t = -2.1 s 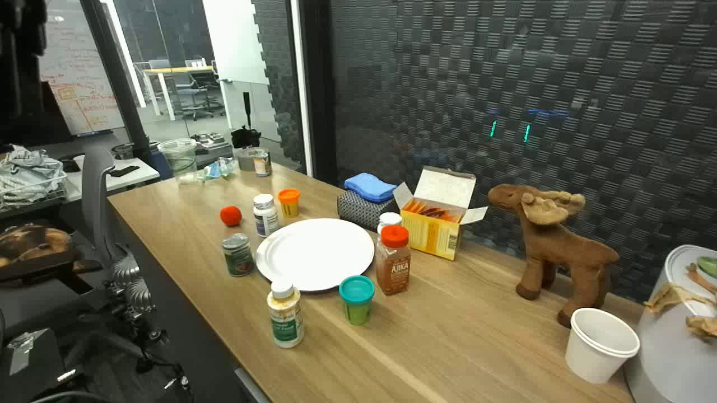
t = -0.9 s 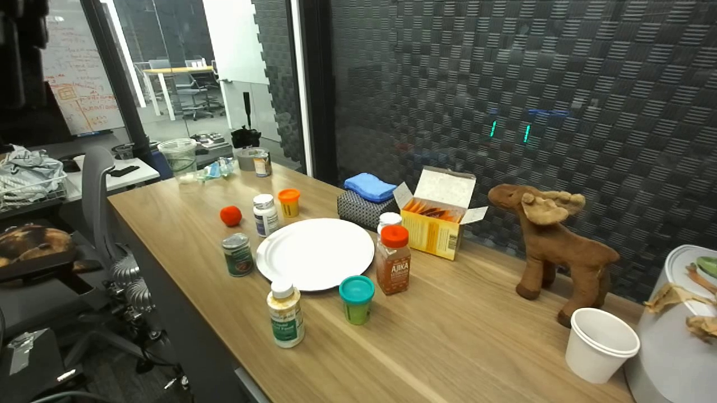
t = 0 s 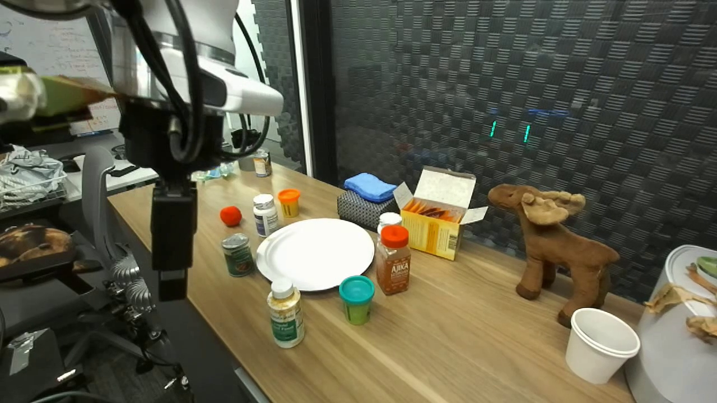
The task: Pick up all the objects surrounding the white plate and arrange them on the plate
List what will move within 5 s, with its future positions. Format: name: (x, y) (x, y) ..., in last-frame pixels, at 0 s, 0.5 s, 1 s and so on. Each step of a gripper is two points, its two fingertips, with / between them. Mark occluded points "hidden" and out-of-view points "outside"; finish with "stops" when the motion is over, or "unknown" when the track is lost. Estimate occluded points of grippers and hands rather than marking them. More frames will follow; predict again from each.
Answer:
white bottle with green label: (286, 313) (286, 313) (286, 313) (286, 313) (287, 315) (289, 316) (282, 271) (290, 229) (305, 220) (319, 221) (326, 223)
gripper: (173, 296)/(175, 253) (198, 329)/(197, 284) (261, 312)/(254, 271) (269, 314)/(263, 273) (277, 313)/(273, 286) (278, 310)/(276, 293) (270, 264)/(267, 251) (281, 210)/(274, 204) (304, 204)/(295, 201) (319, 204)/(309, 201) (325, 209)/(315, 206)

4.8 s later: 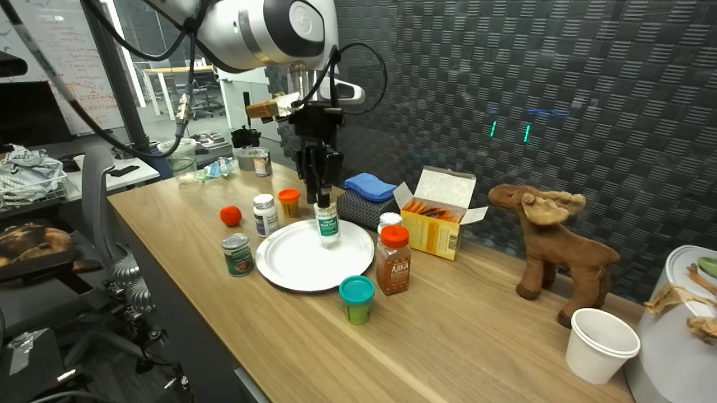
white bottle with purple label: (390, 236) (390, 236) (390, 236) (390, 236) (390, 236) (390, 236) (390, 236) (390, 236) (390, 236) (393, 234) (388, 217)
gripper: (325, 207)/(315, 204) (324, 211)/(312, 206) (337, 190)/(312, 182) (287, 167)/(259, 157) (292, 178)/(263, 171) (341, 170)/(310, 176) (391, 187)/(359, 185) (400, 209)/(369, 199) (407, 223)/(375, 210) (404, 228)/(389, 221) (406, 208)/(390, 203)

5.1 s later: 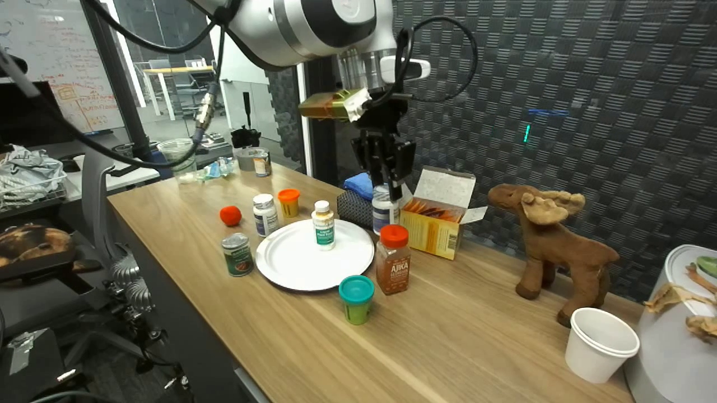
white bottle with purple label: (385, 210) (351, 226) (347, 231) (345, 235) (347, 232) stops
gripper: (398, 200)/(382, 195) (361, 213)/(347, 208) (351, 220)/(337, 215) (355, 224)/(342, 218) (365, 217)/(351, 211) (369, 210)/(346, 200) (390, 200)/(362, 191) (400, 199)/(370, 186) (412, 248)/(383, 228) (415, 254)/(391, 236) (408, 248)/(395, 235)

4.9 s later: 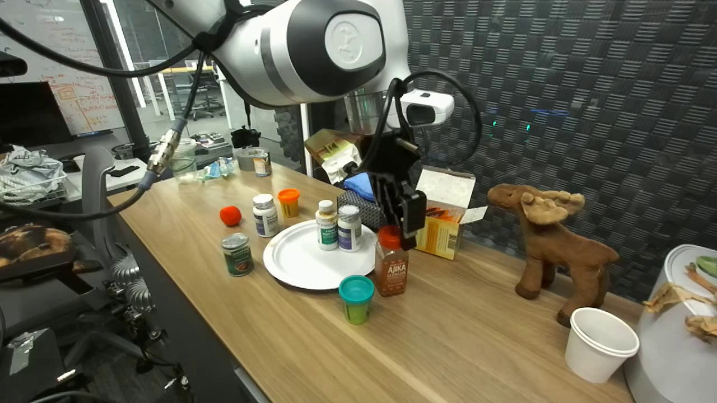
spice jar with red lid: (391, 262) (382, 240) (353, 208) (323, 216) (320, 224) (319, 228) stops
gripper: (410, 248)/(396, 235) (404, 227)/(390, 216) (370, 190)/(356, 184) (338, 197)/(325, 193) (333, 214)/(322, 208) (333, 214)/(323, 208) (335, 212)/(324, 207) (349, 208)/(330, 200) (349, 186)/(327, 178) (325, 160)/(302, 158) (288, 171)/(266, 169)

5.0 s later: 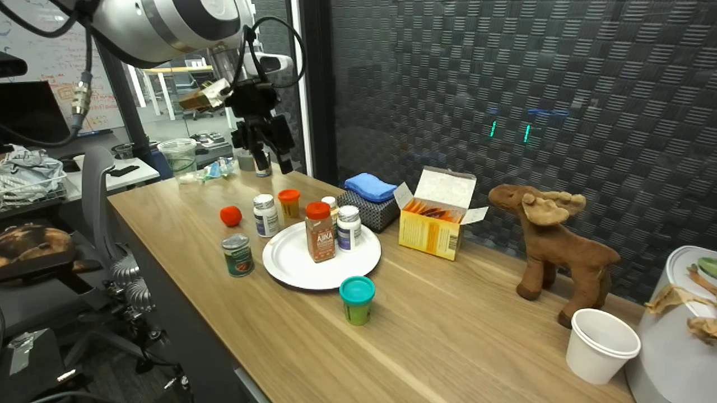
white bottle with purple label: (266, 216) (266, 216) (266, 216) (266, 216) (269, 216) (286, 212) (302, 210) (309, 221) (314, 227) stops
gripper: (288, 171)/(266, 169) (267, 183)/(244, 176) (264, 200)/(241, 191) (268, 207)/(248, 199) (267, 209)/(257, 205) (282, 206)/(273, 201) (299, 201)/(290, 197) (307, 210)/(298, 206) (312, 219)/(302, 214) (320, 190)/(299, 185) (302, 183)/(278, 181)

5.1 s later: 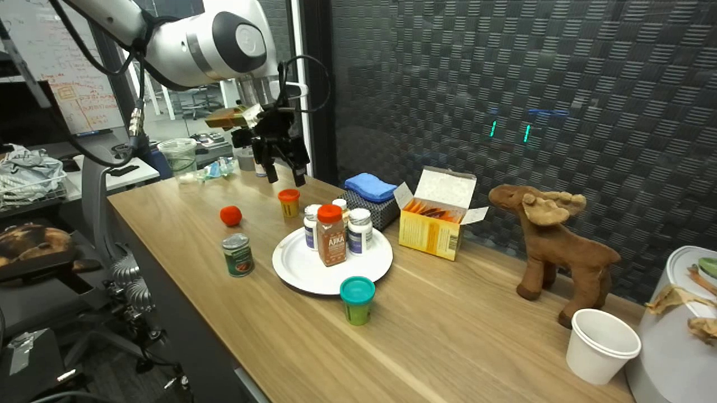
yellow tub with orange lid: (289, 203) (289, 203) (289, 203) (290, 203) (292, 203) (289, 194) (285, 183) (282, 175) (294, 207) (301, 224) (304, 243)
gripper: (301, 185)/(276, 182) (302, 185)/(274, 182) (302, 191)/(273, 187) (305, 195)/(276, 191) (303, 198)/(286, 196) (306, 189)/(290, 188) (296, 160)/(280, 159) (294, 165)/(280, 166) (308, 203)/(294, 200) (311, 217)/(297, 213) (315, 239)/(301, 232)

